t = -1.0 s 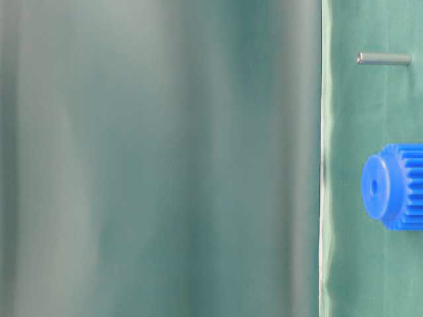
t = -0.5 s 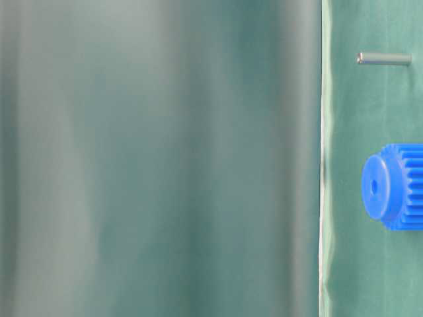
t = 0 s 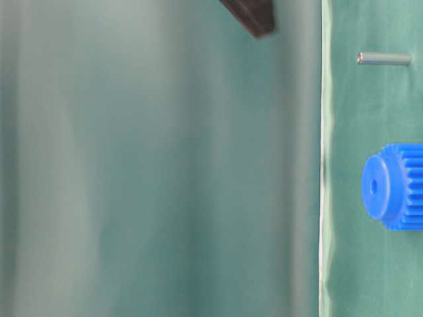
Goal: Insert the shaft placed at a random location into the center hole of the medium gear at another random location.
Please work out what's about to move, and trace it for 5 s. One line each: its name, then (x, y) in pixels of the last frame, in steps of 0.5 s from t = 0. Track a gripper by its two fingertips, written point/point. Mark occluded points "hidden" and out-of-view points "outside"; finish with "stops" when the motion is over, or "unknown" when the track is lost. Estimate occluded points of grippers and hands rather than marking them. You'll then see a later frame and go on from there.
silver metal shaft: (385, 59) (385, 59) (384, 59) (384, 59) (364, 64) (326, 66) (318, 75) (319, 117) (321, 167) (325, 193) (343, 192)
black robot gripper: (270, 32)/(258, 35) (354, 62)/(334, 59) (361, 63)/(347, 62) (369, 64)/(360, 64) (348, 69)/(342, 67) (311, 71)/(306, 70) (302, 80)/(297, 79) (302, 122)/(297, 121) (303, 174)/(299, 172) (307, 199)/(303, 197) (324, 199)/(320, 197)

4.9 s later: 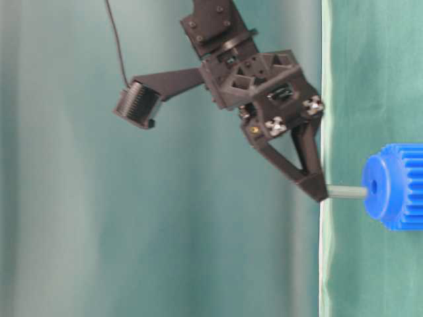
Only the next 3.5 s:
silver metal shaft: (340, 192) (353, 192) (326, 188) (326, 187) (350, 186) (354, 188) (368, 187) hidden
black robot gripper: (322, 199)/(317, 197) (336, 201)/(331, 198) (309, 197)/(305, 195) (310, 196)/(306, 194) (334, 197)/(330, 194) (338, 197)/(334, 194) (353, 196)/(348, 193) (366, 195)/(361, 192)

